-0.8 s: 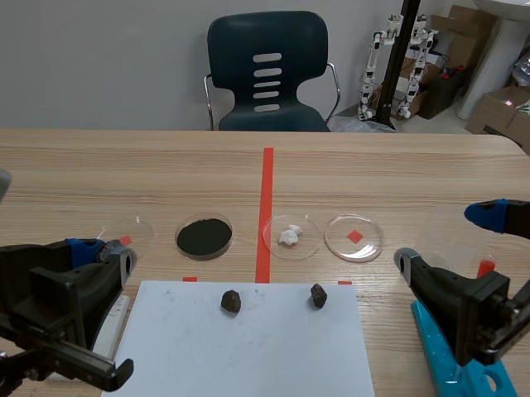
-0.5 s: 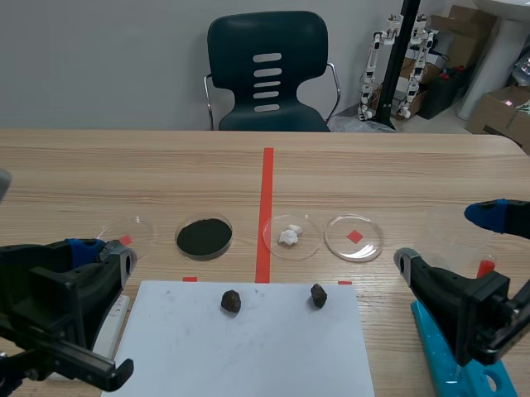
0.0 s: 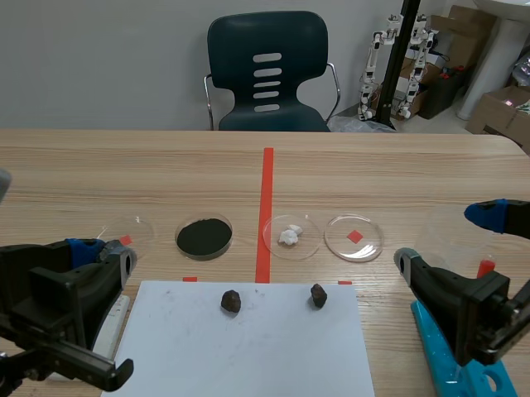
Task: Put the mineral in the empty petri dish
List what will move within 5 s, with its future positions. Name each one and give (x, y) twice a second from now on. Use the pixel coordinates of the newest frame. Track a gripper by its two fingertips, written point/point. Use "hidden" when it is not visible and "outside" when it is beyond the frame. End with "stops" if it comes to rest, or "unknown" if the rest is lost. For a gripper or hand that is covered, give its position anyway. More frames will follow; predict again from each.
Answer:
small gray mineral: (112, 250) hidden hidden hidden hidden hidden hidden (122, 237) stops
left gripper: (101, 246)/(126, 253) (92, 271)/(113, 276) (86, 277)/(104, 280) (94, 221)/(111, 222) (97, 225)/(113, 226) (106, 229)/(121, 231) (110, 232)/(129, 234) (97, 226)/(141, 229) (88, 222)/(149, 226) stops

